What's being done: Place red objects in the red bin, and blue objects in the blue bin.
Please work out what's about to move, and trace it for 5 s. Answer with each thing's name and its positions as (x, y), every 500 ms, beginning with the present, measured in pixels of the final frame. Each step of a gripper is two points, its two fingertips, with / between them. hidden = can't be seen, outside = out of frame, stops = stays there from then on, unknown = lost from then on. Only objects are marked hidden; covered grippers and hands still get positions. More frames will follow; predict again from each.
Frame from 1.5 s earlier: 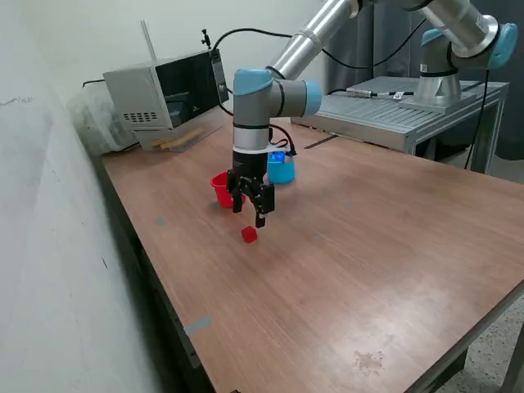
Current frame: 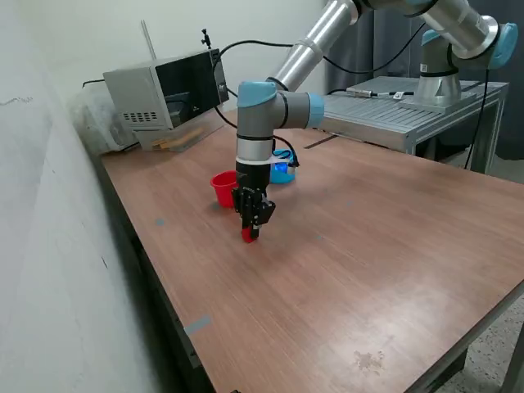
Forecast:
small red cube: (249, 234) (247, 225) (237, 170) (232, 147) (230, 135) (227, 148) (225, 160) (222, 163) (220, 163) hidden hidden
gripper: (251, 235)/(251, 235) (251, 232)/(251, 232) (239, 173)/(239, 173) (230, 133)/(230, 133) (232, 136)/(232, 136) (233, 151)/(233, 151) (225, 161)/(225, 161) (223, 164)/(223, 164) (221, 163)/(221, 163) (215, 152)/(226, 162) (231, 129)/(246, 137)

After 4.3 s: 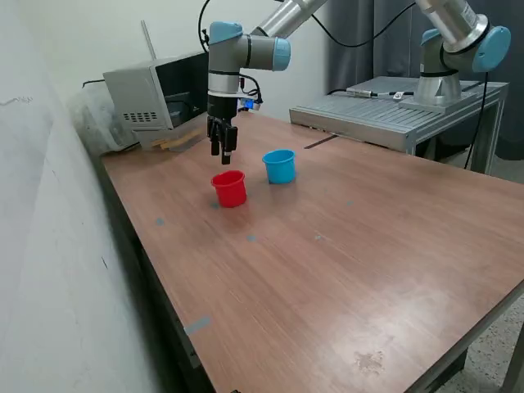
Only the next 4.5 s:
gripper: (215, 153)/(226, 163) (220, 146)/(233, 155) (261, 91)/(281, 96) (318, 30)/(345, 32) outside outside stops

